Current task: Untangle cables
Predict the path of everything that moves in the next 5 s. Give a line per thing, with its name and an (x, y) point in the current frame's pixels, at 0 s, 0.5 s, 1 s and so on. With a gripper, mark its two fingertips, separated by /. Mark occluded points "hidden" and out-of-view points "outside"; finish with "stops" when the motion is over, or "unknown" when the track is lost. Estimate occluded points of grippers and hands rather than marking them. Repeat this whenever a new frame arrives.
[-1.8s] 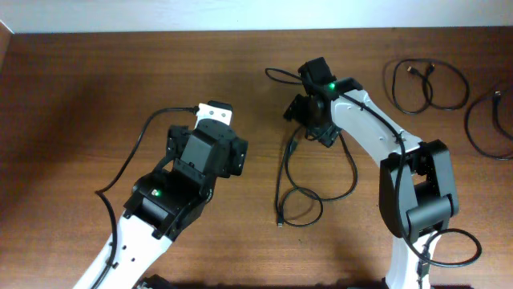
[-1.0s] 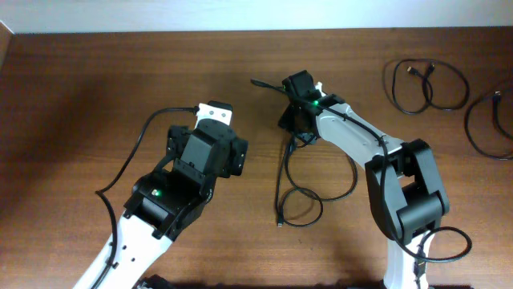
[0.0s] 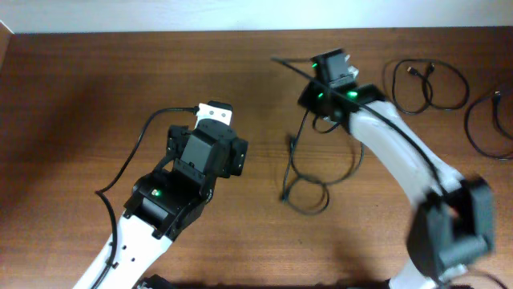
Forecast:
long black cable: (317, 164) (382, 163) (414, 166) (425, 173) (437, 180) (438, 178) stops
robot's right gripper: (312, 98)/(312, 98) (399, 75)/(399, 75) (486, 106)/(486, 106) (485, 115)/(485, 115) (465, 126)/(465, 126) (458, 133)/(458, 134) (445, 136)/(457, 146) (410, 130)/(447, 150) (383, 119)/(428, 123) (352, 132)/(397, 128) (352, 132)/(396, 128)

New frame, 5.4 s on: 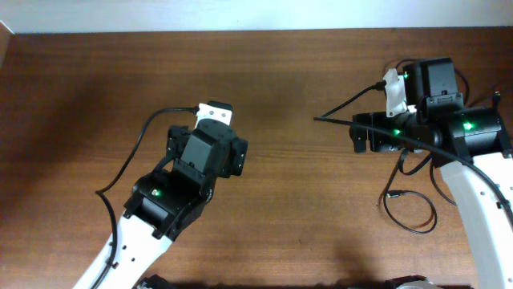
robot's left gripper: (189, 130)/(235, 139) (188, 132)/(234, 141) (163, 149)/(212, 155) (176, 149)/(218, 153) (143, 158)/(185, 159) (134, 174)/(174, 168) (138, 178)/(179, 173) stops

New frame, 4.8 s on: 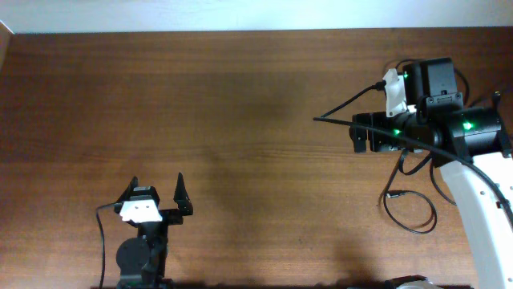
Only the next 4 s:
robot's right gripper: (352, 132)/(396, 128) (348, 115)/(391, 111) (343, 144)/(383, 137) (346, 161)/(386, 152) (346, 178)/(385, 169) (356, 178)/(397, 172) (361, 178)/(403, 172) stops

